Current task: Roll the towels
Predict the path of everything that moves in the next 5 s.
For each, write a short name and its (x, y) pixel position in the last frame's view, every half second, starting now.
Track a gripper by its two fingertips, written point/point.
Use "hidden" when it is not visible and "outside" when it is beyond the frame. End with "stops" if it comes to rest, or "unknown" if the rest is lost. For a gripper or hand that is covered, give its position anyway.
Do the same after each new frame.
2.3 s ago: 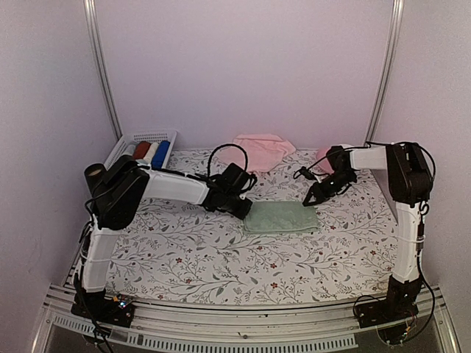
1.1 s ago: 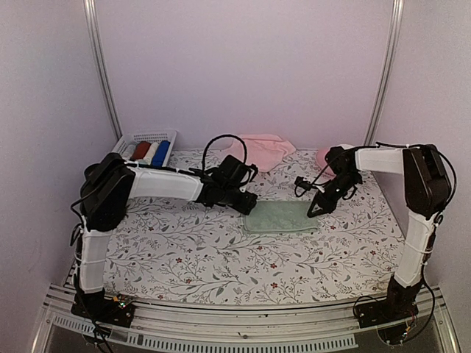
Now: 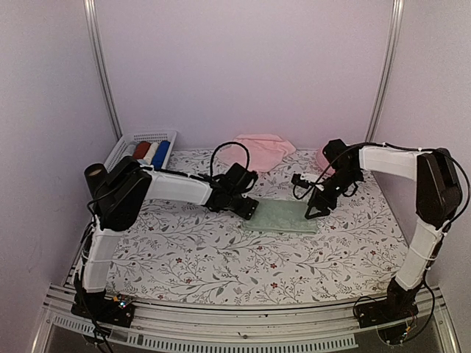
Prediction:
pale green towel: (280, 215) (280, 214) (278, 214) (266, 218) (263, 218) (263, 218) (263, 218) (266, 214) (269, 210) stops
robot's left gripper: (233, 199)/(252, 209) (232, 184)/(254, 197) (217, 178)/(243, 190) (191, 192)/(218, 204) (189, 191)/(216, 201) (187, 203)/(213, 212) (188, 204)/(214, 214) (196, 205)/(219, 221) (234, 209)/(245, 235) (255, 224)/(256, 245) (260, 233)/(260, 240)
robot's right gripper: (306, 218)/(309, 207) (305, 212)/(315, 193) (307, 224)/(314, 201) (273, 239)/(276, 212) (263, 184)/(277, 162) (253, 183)/(269, 165) (254, 196)/(270, 179) (265, 189)/(282, 173) (279, 183)/(297, 167) (308, 147)/(328, 131) (324, 162)/(341, 144)

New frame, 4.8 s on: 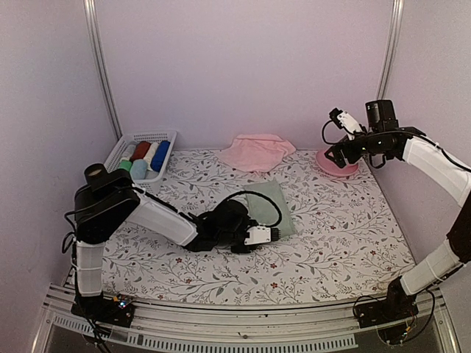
robot's left gripper: (260, 228)/(260, 241) (260, 238)/(260, 238) (253, 237)/(253, 237) (253, 233)/(253, 233) (252, 234)/(252, 235) (250, 229)/(253, 243) (253, 235)/(254, 247) (254, 238)/(254, 241) (253, 236)/(253, 238) (254, 234)/(254, 234) (253, 233)/(253, 233)
robot's right gripper: (325, 155)/(344, 139) (316, 192)/(325, 165) (300, 240)/(296, 213) (287, 242)/(284, 220) (285, 238)/(284, 229) (282, 234)/(282, 234) (285, 238)/(285, 237) (287, 237)/(287, 236) (287, 234)/(287, 233) (288, 236)/(288, 228) (288, 225)/(288, 212)

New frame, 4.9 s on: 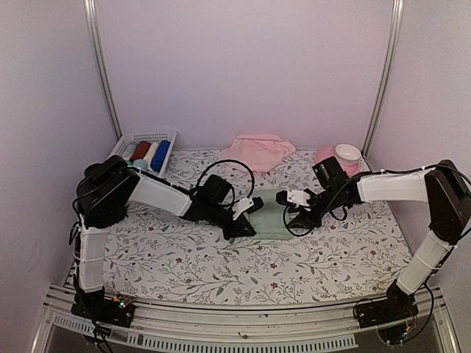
robot's left gripper: (253, 233)/(253, 233) (253, 233)/(253, 233) (253, 233)/(253, 233) (251, 228)/(255, 239) (246, 218)/(252, 244) (255, 229)/(256, 247) (257, 228)/(258, 241) (258, 232)/(258, 236) (258, 234)/(258, 235) (257, 237)/(257, 238) (257, 240)/(257, 241)
robot's right gripper: (288, 226)/(289, 212) (285, 229)/(285, 228) (283, 231)/(283, 230) (284, 230)/(284, 229) (283, 227)/(283, 227) (283, 226)/(283, 226) (283, 227)/(283, 226) (283, 227)/(283, 226) (293, 215)/(295, 205) (292, 234)/(290, 221) (282, 245)/(280, 234)

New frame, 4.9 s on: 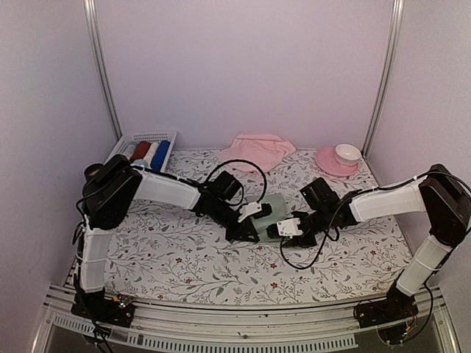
robot's left gripper: (257, 240)/(257, 240) (258, 242)/(258, 242) (253, 237)/(254, 247) (250, 230)/(251, 245) (255, 236)/(256, 249) (257, 237)/(257, 248) stops
robot's right gripper: (282, 246)/(280, 235) (280, 243)/(278, 234) (278, 243)/(278, 242) (279, 242)/(278, 241) (280, 243)/(280, 242) (280, 243)/(280, 242) (280, 243)/(280, 242) (286, 239)/(284, 232) (294, 245)/(289, 230) (285, 248)/(281, 234) (284, 248)/(281, 235)

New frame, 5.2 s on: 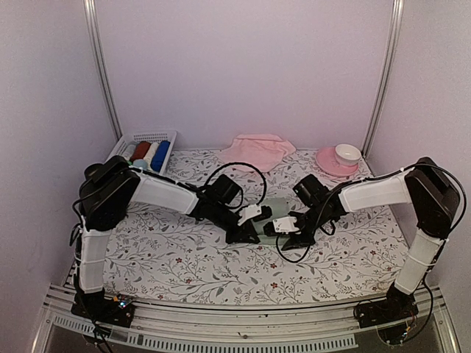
pale green towel: (268, 222) (268, 222) (268, 222) (268, 222) (268, 222) (266, 228) (266, 231) stops
robot's left gripper: (257, 240)/(257, 241) (257, 240)/(257, 241) (257, 240)/(257, 241) (257, 240)/(257, 242) (253, 236)/(254, 249) (252, 232)/(253, 247) (257, 239)/(257, 255) (259, 245)/(259, 254) (260, 247)/(260, 256) (260, 247)/(259, 258) (259, 250)/(259, 253)
robot's right gripper: (283, 250)/(280, 238) (282, 246)/(278, 231) (284, 251)/(280, 236) (282, 246)/(280, 236) (281, 241)/(280, 237) (278, 246)/(277, 244) (281, 250)/(280, 248) (281, 250)/(280, 248) (281, 250)/(281, 248) (281, 250)/(280, 248) (285, 248)/(282, 238)

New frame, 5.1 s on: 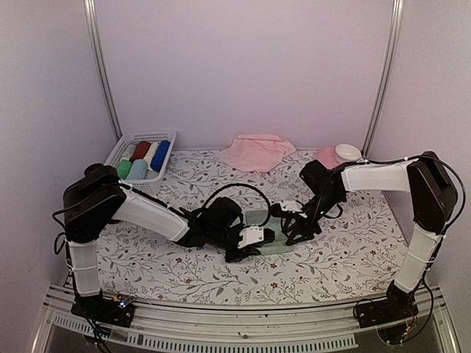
robot's left gripper: (258, 250)/(258, 253) (257, 245)/(257, 247) (258, 245)/(258, 247) (258, 245)/(258, 246) (249, 240)/(250, 251) (255, 239)/(256, 257) (256, 243)/(257, 260) (258, 247)/(258, 260) (261, 252)/(261, 255) (261, 248)/(261, 250) (262, 244)/(262, 247)
robot's right gripper: (288, 244)/(284, 232) (292, 249)/(285, 234) (284, 257)/(278, 241) (282, 249)/(279, 236) (280, 244)/(279, 241) (278, 249)/(278, 247) (281, 251)/(280, 249) (280, 252)/(279, 249) (283, 251)/(280, 244) (295, 241)/(291, 227) (292, 254)/(284, 237)

